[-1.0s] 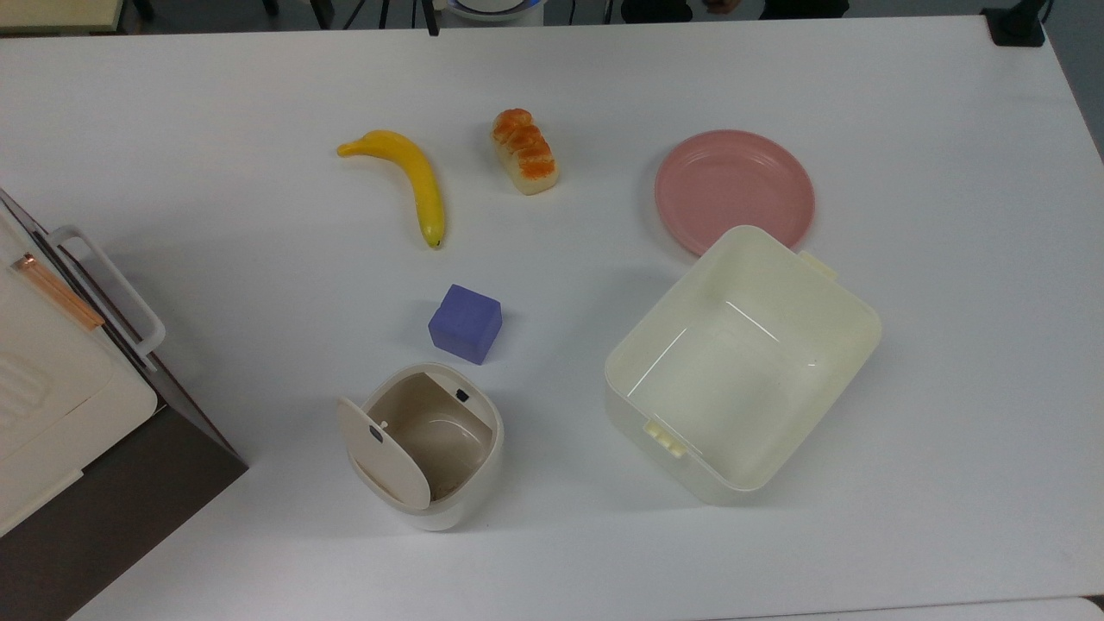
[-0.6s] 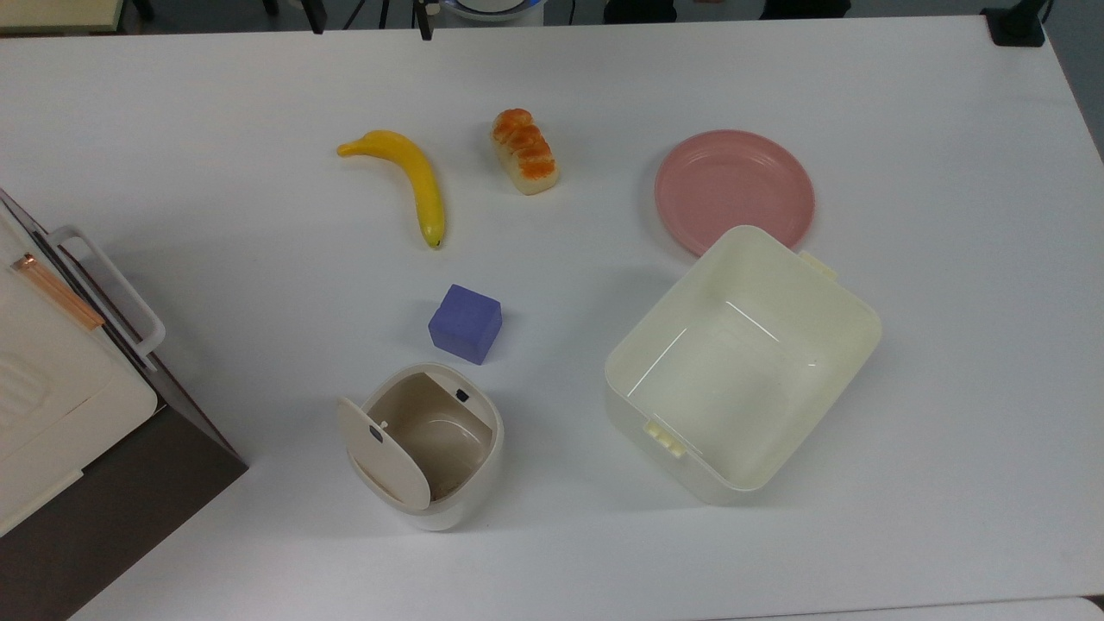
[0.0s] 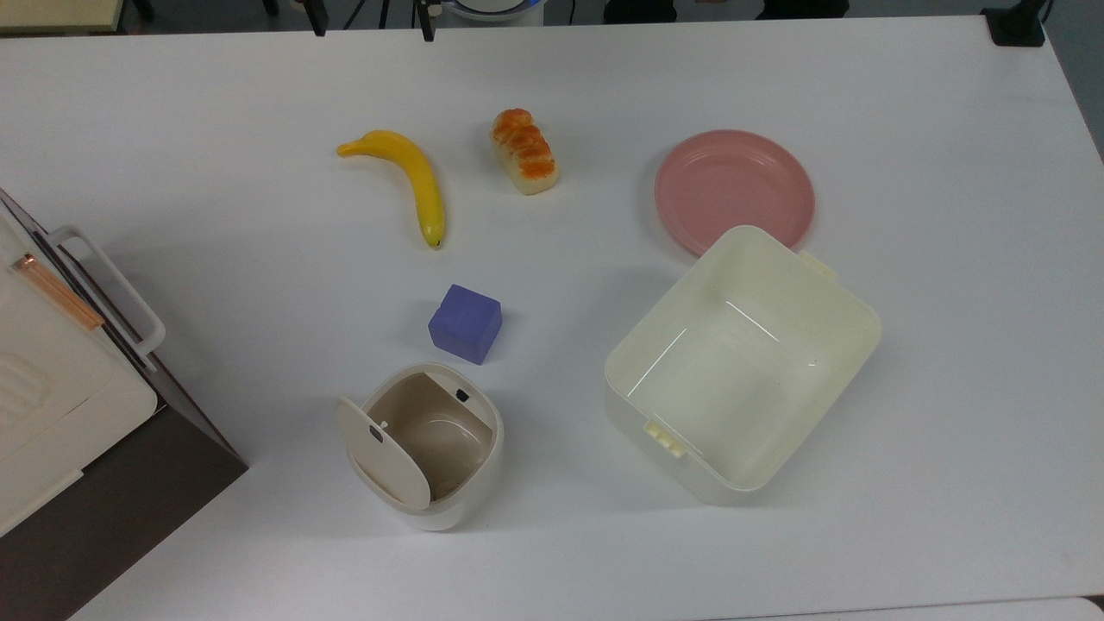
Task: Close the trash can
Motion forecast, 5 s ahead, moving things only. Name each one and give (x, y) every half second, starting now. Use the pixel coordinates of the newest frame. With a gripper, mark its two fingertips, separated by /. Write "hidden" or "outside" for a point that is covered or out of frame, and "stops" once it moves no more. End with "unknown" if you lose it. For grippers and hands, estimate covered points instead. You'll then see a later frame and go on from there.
gripper: (331, 32)/(429, 38) (354, 53)/(451, 56) (358, 53)/(454, 56) (413, 147)/(447, 152) (414, 250)/(416, 251) (350, 310)/(353, 313) (288, 318)/(291, 323) (329, 384)/(333, 390) (327, 416)/(330, 423) (348, 442)/(352, 448) (413, 439)/(418, 443)

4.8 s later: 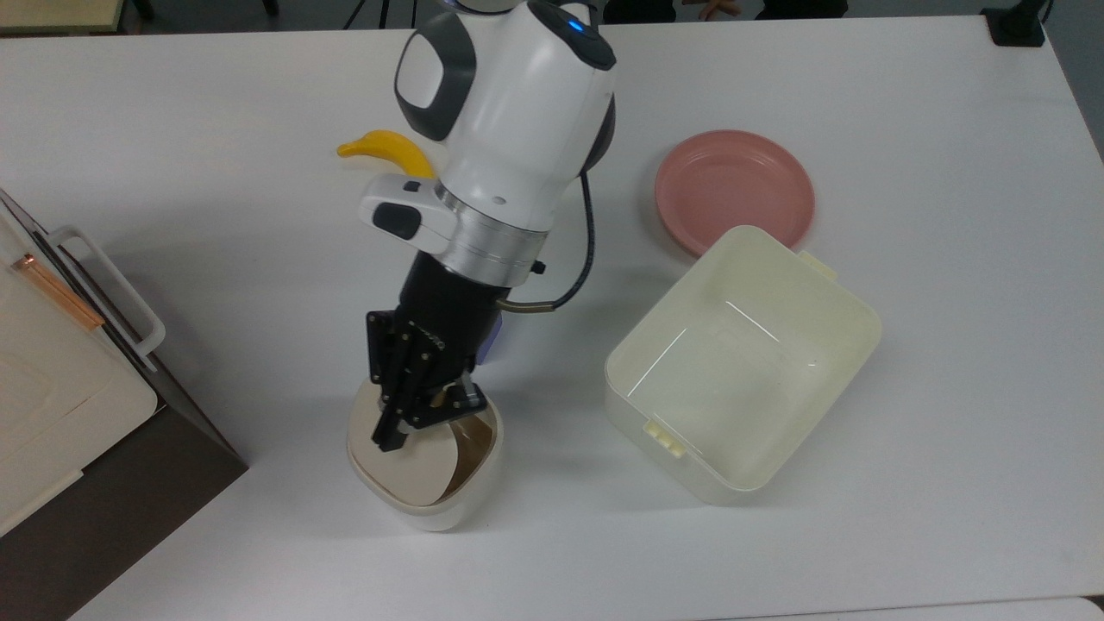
beige trash can: (424, 447) (429, 443) (428, 435) (427, 431) (426, 431) (427, 431) (427, 426) stops
gripper: (381, 442)/(385, 447) (454, 422)/(458, 426) (452, 404)/(457, 409) (447, 400)/(455, 408) (371, 388)/(378, 397) (426, 393)/(433, 401) (444, 384)/(451, 390) (448, 376)/(455, 382) (423, 378)/(431, 387) (397, 324)/(418, 340) (405, 114)/(451, 116)

